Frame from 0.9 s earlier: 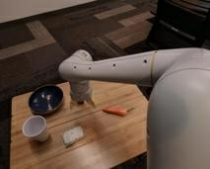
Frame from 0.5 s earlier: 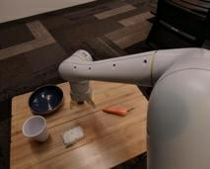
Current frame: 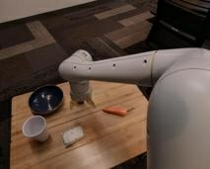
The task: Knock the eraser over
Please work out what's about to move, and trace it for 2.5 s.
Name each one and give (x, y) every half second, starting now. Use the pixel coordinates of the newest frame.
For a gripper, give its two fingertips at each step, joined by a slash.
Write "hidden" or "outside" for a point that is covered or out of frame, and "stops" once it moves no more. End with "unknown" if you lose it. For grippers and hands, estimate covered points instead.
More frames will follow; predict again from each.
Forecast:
robot's right gripper: (73, 111)/(94, 108) (73, 111)/(94, 108) (73, 111)/(94, 108) (67, 111)/(88, 106) (59, 113)/(78, 103) (58, 108)/(76, 98)

